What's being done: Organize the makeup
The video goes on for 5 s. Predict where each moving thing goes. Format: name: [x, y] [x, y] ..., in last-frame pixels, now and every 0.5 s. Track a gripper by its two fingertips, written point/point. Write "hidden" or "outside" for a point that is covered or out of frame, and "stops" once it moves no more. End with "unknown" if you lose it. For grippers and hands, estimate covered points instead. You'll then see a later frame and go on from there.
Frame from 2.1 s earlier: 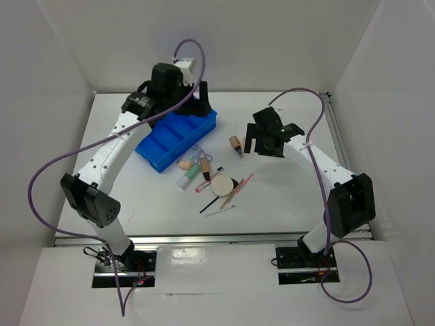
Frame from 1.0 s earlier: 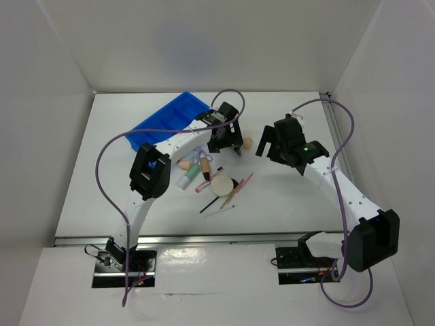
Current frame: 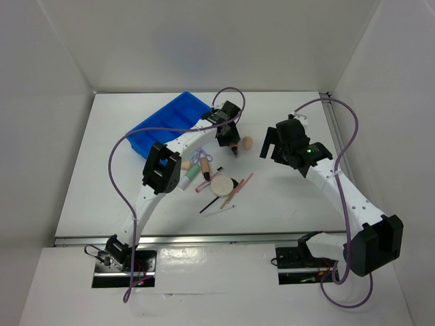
tan foundation tube with black cap: [233, 146] [221, 140] [208, 133] [189, 125] [178, 123] hidden hidden [188, 128] stops
tan foundation tube with black cap: [205, 168] [205, 168] [205, 168] [205, 168] [205, 168] [205, 168] [206, 168] [207, 168] [205, 166] [193, 141] [181, 117]
robot's left gripper: [228, 145]/[237, 142] [225, 145]/[233, 143] [216, 145]/[225, 145] [182, 120]/[190, 117] [171, 120]/[178, 115] [175, 122]/[188, 117] [191, 167]/[207, 166] [201, 164]/[212, 163] [202, 168]/[210, 167] [206, 152]/[214, 151] [178, 113]/[185, 109]

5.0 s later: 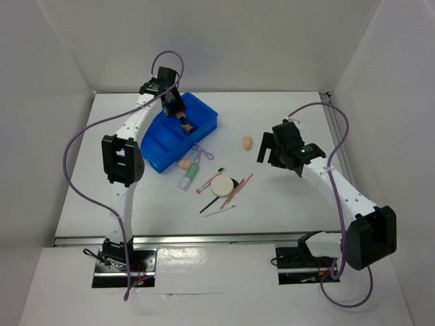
tan foundation tube with black cap: [181, 117] [181, 124] [181, 128] [181, 130] [181, 130] hidden hidden hidden hidden [181, 130] [181, 130]
green bottle with clear cap: [189, 177] [189, 177] [189, 177] [190, 178] [192, 179] [197, 147] [181, 127] [180, 124] stops
robot's left gripper: [177, 115]/[184, 111] [174, 120]/[189, 112] [184, 141]/[202, 141] [182, 172]/[198, 175] [187, 178]/[195, 180] [194, 138]/[202, 138] [178, 126]/[184, 123] [179, 124]/[192, 115] [201, 152]/[215, 152] [179, 169]/[193, 168] [183, 166]/[187, 166]

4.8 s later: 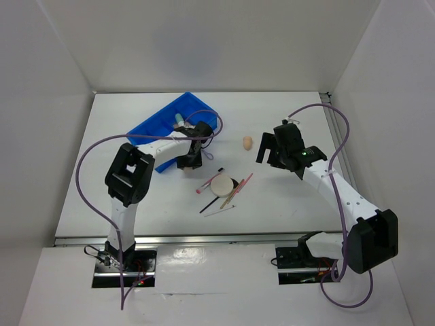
robot's left gripper: [182, 168]/[192, 167] [184, 166]/[184, 166] [196, 107]/[196, 107] [190, 116]/[202, 113] [206, 112]/[222, 112] [237, 134]/[255, 137] [239, 140]/[255, 143] [244, 137]/[244, 137] [204, 93]/[204, 93] [197, 105]/[197, 105] [189, 106]/[200, 105]
robot's right gripper: [259, 158]/[282, 163] [259, 158]/[282, 163] [260, 158]/[283, 163] [261, 160]/[283, 165] [262, 158]/[284, 164] [273, 155]/[295, 165] [273, 155]/[296, 166] [274, 155]/[296, 165] [272, 155]/[294, 165] [268, 160]/[290, 169] [265, 157]/[287, 166]

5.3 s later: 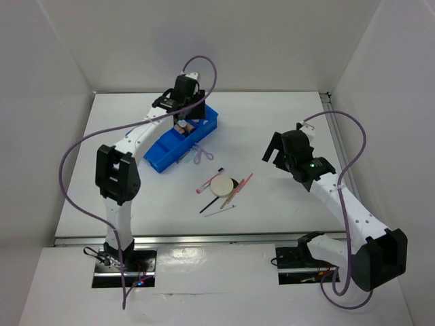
round cream powder puff: [222, 185] [222, 185] [222, 185] [224, 185] [224, 168] [216, 132] [199, 108] [194, 112] stops
robot's left gripper: [195, 115]/[206, 115] [193, 187]/[208, 187] [205, 189]/[217, 187] [212, 189]/[219, 187] [216, 182]/[216, 182] [207, 122]/[207, 122] [189, 107]/[189, 107] [188, 115]/[195, 111] [179, 96]/[191, 92] [202, 161]/[212, 163] [198, 158]/[209, 159]

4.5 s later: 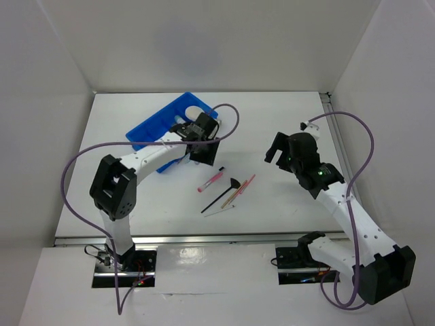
purple eyelash curler: [202, 153] [202, 153] [202, 153] [203, 151] [201, 143] [172, 131] [167, 133] [171, 139] [172, 140] [172, 140] hidden
robot's left gripper: [202, 161]/[212, 163] [198, 158]/[209, 159] [193, 157]/[202, 157] [195, 159]/[200, 160] [199, 148]/[204, 149] [163, 127]/[169, 126] [163, 137]/[168, 136] [159, 139]/[173, 137] [177, 122]/[177, 122] [192, 162]/[204, 165] [186, 158]/[195, 160]

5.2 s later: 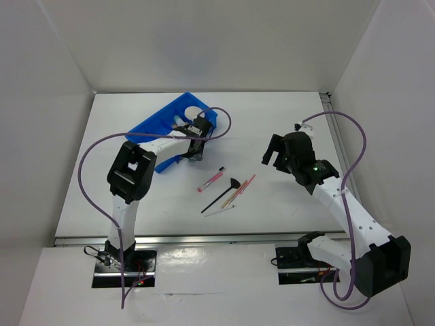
mint green eyebrow razor: [194, 156] hidden hidden [213, 162] [213, 162] hidden hidden hidden hidden [165, 131] [164, 130]
robot's left gripper: [189, 157]/[195, 159] [205, 165]/[206, 166] [210, 160]/[210, 160] [210, 152]/[224, 156] [213, 162]/[213, 162] [208, 143]/[208, 143] [163, 127]/[163, 127] [162, 130]/[172, 124] [180, 155]/[194, 156] [174, 161]/[186, 162] [185, 161]/[187, 161]

